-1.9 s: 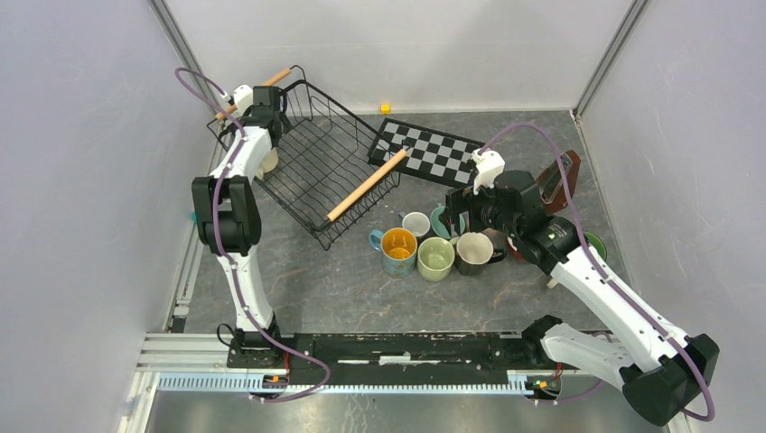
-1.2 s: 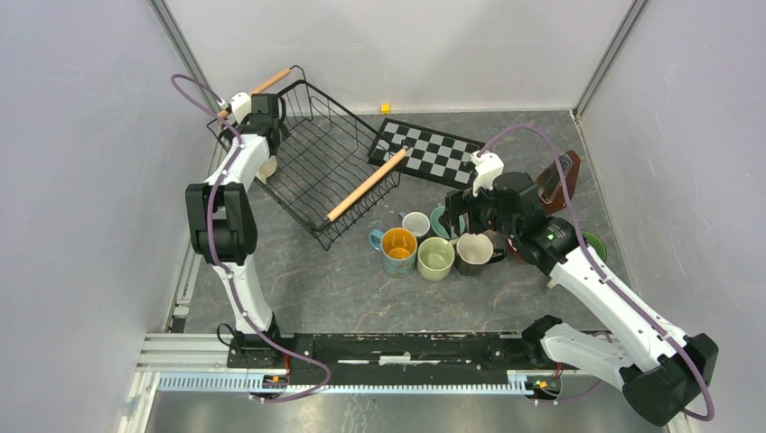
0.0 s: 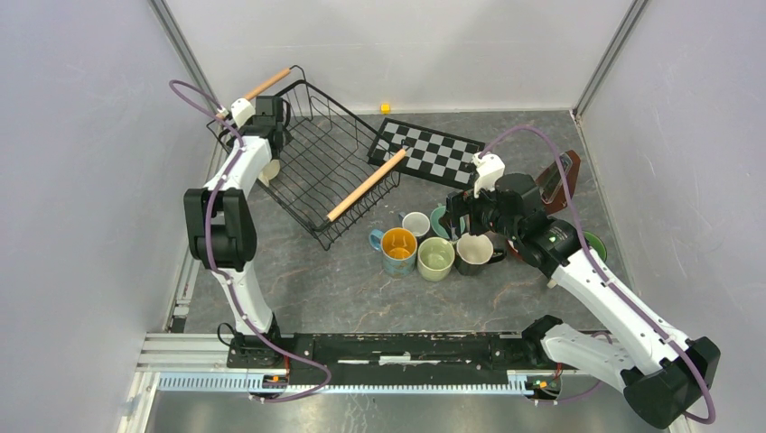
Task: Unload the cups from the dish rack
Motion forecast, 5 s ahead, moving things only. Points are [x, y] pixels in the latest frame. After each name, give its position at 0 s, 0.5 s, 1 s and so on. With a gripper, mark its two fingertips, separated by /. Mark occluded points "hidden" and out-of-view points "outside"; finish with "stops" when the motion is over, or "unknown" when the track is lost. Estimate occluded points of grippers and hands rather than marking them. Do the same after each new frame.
cream mug: [267, 169] [266, 171] [266, 171] hidden hidden hidden hidden hidden hidden [324, 113] [366, 126]
robot's left gripper: [253, 164]/[275, 144] [254, 170]/[275, 148] [257, 173]/[276, 151] [268, 181]/[285, 164] [269, 182]/[278, 172] [273, 174]/[276, 171] [279, 167]/[282, 164] [278, 153]/[282, 150] [290, 146]/[294, 143] [323, 136]/[328, 134] [364, 156]/[369, 154]
robot's right gripper: [440, 220]/[471, 206] [440, 220]/[471, 206] [440, 220]/[471, 206] [441, 221]/[471, 207] [441, 221]/[472, 207] [441, 222]/[472, 208] [440, 222]/[471, 208] [439, 217]/[470, 204] [433, 207]/[463, 195] [421, 182]/[447, 174] [418, 163]/[431, 157]

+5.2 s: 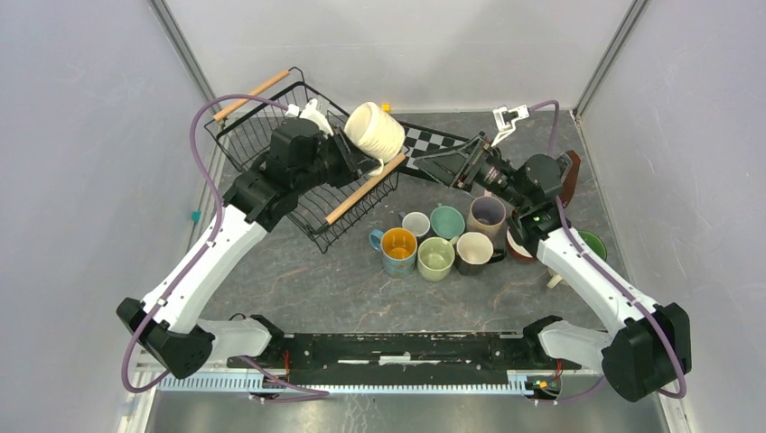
cream mug: [375, 134] [402, 140] [412, 143] [415, 146] [413, 155] [417, 171] [410, 204] [382, 261] [364, 286] stops
robot's left gripper: [374, 164]/[378, 162] [400, 172]/[403, 170] [409, 176]/[412, 174] [413, 179]/[415, 177] [404, 194]/[419, 182] [376, 199]/[396, 192] [342, 191]/[367, 184] [314, 182]/[340, 171] [287, 168]/[310, 156] stops
robot's right gripper: [416, 159]/[425, 153] [413, 153]/[418, 148] [413, 149]/[414, 146] [409, 150]/[409, 150] [403, 155]/[404, 155] [411, 156]/[413, 156] [401, 211]/[404, 209] [367, 284]/[370, 281] [350, 302]/[352, 298] [355, 307]/[357, 303] [357, 305]/[358, 301]

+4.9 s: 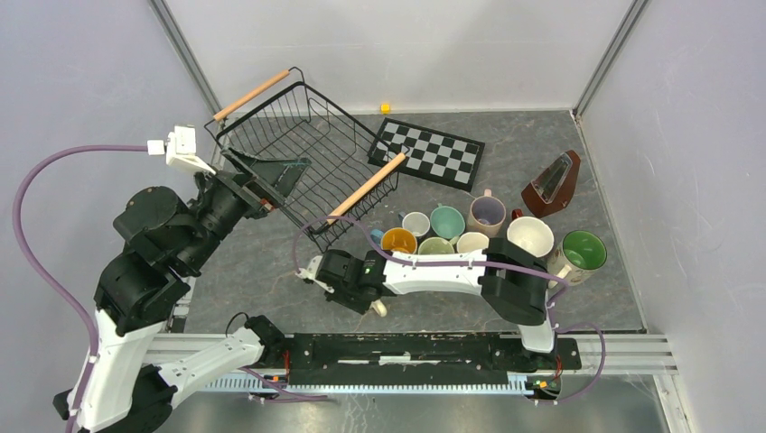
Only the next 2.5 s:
robot's left gripper: [287, 169]/[310, 157] [291, 171]/[315, 159] [293, 172]/[317, 160] [296, 172]/[320, 162] [325, 175]/[352, 167] [341, 199]/[373, 195]
robot's right gripper: [357, 305]/[359, 301] [356, 300]/[359, 292] [354, 299]/[363, 274] [346, 278]/[364, 242] [402, 219]/[434, 197] [430, 208]/[465, 192]

